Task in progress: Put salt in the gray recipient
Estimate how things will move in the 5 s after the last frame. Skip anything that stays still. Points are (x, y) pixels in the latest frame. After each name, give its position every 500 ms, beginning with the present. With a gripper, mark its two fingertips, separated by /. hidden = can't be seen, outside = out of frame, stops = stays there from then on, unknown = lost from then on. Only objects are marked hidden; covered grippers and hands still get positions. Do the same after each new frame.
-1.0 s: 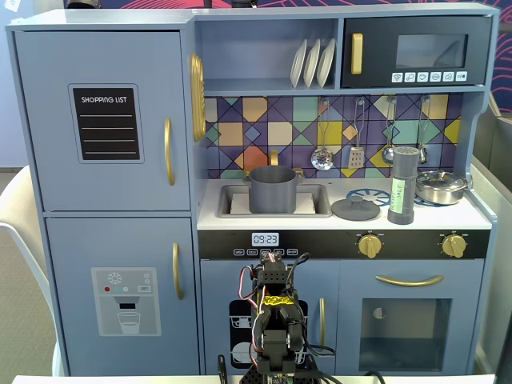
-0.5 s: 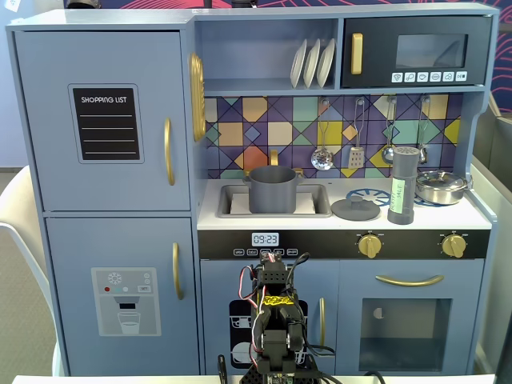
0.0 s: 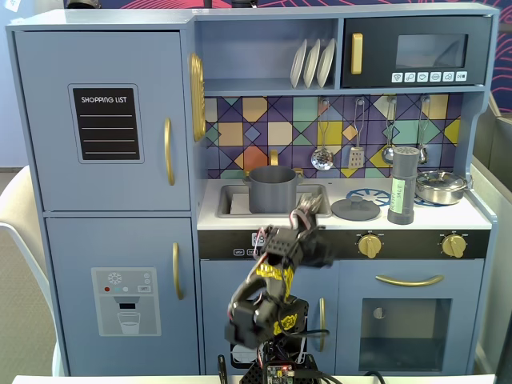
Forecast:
gray salt shaker with green label: (403, 186) (403, 186) (403, 186) (403, 186) (390, 156) (318, 142) (272, 138) (258, 128) (256, 129) (275, 135) (319, 138)
black robot gripper: (314, 242)/(332, 247) (370, 198)/(389, 201) (389, 188)/(416, 188) (395, 182)/(422, 184) (382, 150)/(406, 160) (315, 130)/(327, 151) (278, 126)/(267, 145) (265, 115)/(246, 132) (263, 116)/(244, 132) (281, 123)/(269, 141) (320, 124)/(325, 146)

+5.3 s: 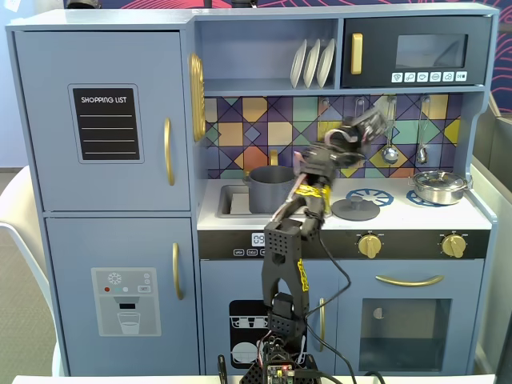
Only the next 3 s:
gray salt shaker with green label: (346, 139) (395, 170) (404, 172) (407, 180) (406, 184) stops
black robot gripper: (344, 125)/(359, 150) (386, 162)/(412, 165) (394, 165)/(420, 168) (397, 173)/(423, 175) (396, 177)/(426, 178) (346, 190)/(378, 192) (280, 206)/(312, 210)

